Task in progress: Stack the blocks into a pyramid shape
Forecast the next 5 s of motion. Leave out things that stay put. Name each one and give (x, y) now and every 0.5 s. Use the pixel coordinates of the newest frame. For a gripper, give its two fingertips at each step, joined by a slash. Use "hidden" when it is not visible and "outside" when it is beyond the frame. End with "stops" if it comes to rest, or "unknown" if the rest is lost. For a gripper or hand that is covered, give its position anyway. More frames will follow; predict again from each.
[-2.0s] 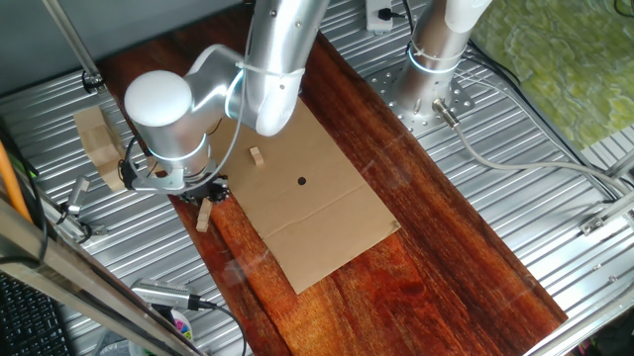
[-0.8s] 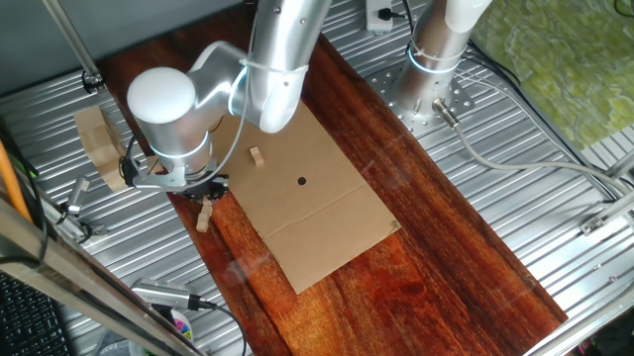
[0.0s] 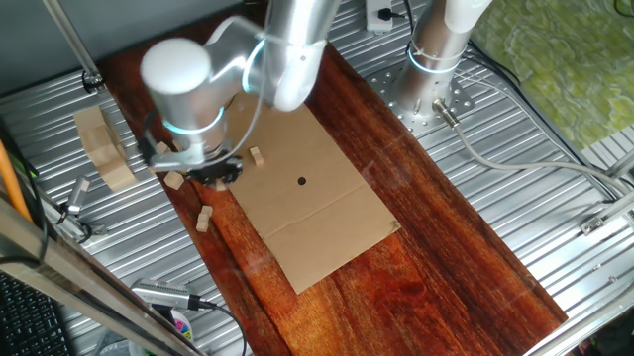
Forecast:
small wooden cube: (221, 184) (238, 175) (252, 169) (257, 168) (259, 167) stops
gripper: (228, 183)/(221, 184) (242, 176)/(235, 177) (256, 171)/(249, 172) (263, 169)/(256, 170) (263, 169)/(256, 170) (263, 169)/(256, 170) (262, 169)/(256, 170) (262, 169)/(255, 170) (263, 170)/(256, 170) (264, 168)/(258, 170) (267, 167)/(261, 168)

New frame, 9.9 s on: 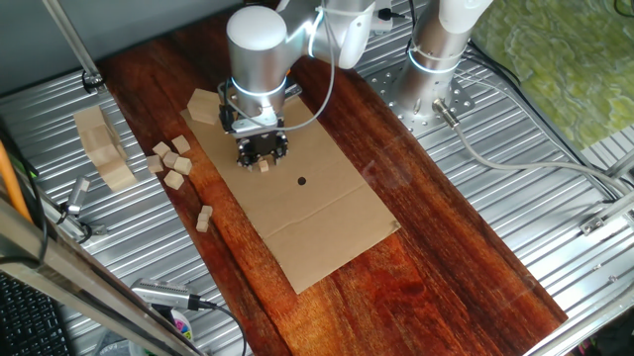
gripper: (274, 164)/(253, 169) (277, 161)/(254, 167) (279, 162)/(256, 167) (279, 165)/(259, 168) (273, 170)/(268, 171) stops

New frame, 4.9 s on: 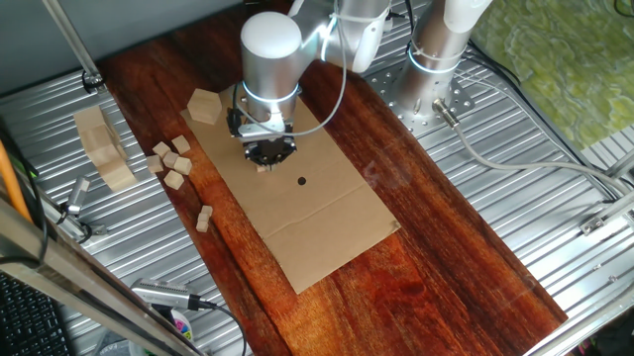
gripper: (270, 168)/(270, 168) (272, 168)/(272, 168) (272, 170)/(272, 170) (271, 171)/(271, 171) (269, 173)/(269, 173) (269, 172)/(269, 172) (270, 172)/(270, 172) (269, 171)/(269, 171) (268, 170)/(268, 170) (272, 175)/(272, 175) (257, 185)/(257, 185)

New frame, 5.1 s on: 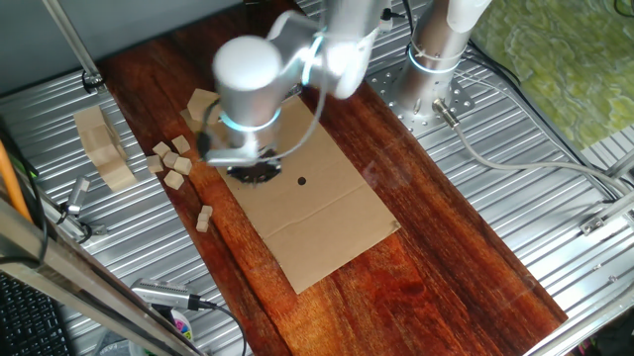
small wooden cube: (206, 212) (206, 212) (206, 212) (206, 212) (206, 212) (206, 212) (206, 212) (206, 212) (208, 211) (210, 208) (207, 196)
gripper: (257, 185)/(257, 185) (234, 200)/(226, 200) (231, 197)/(214, 196) (223, 202)/(206, 200) (218, 205)/(202, 203) (219, 204)/(203, 202) (218, 204)/(202, 202) (219, 206)/(202, 204) (221, 211)/(205, 208) (217, 210)/(209, 208) (211, 199)/(205, 198)

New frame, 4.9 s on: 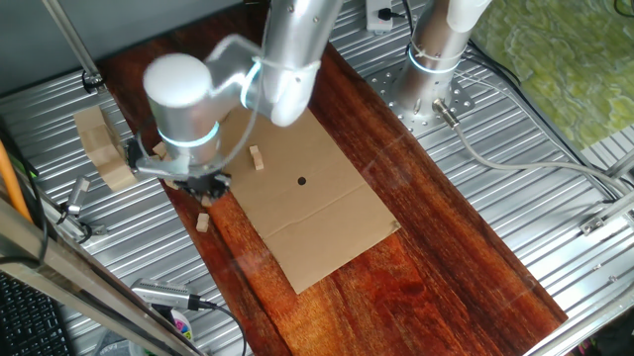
small wooden cube: (207, 200) (208, 182) (238, 154) (247, 146) (253, 142) (254, 142) (256, 143) (256, 144) (256, 144) (256, 146) (257, 153)
gripper: (211, 199)/(205, 198) (217, 175)/(210, 175) (242, 154)/(235, 154) (257, 146)/(250, 146) (258, 145)/(251, 146) (259, 148)/(252, 149) (260, 148)/(253, 149) stops

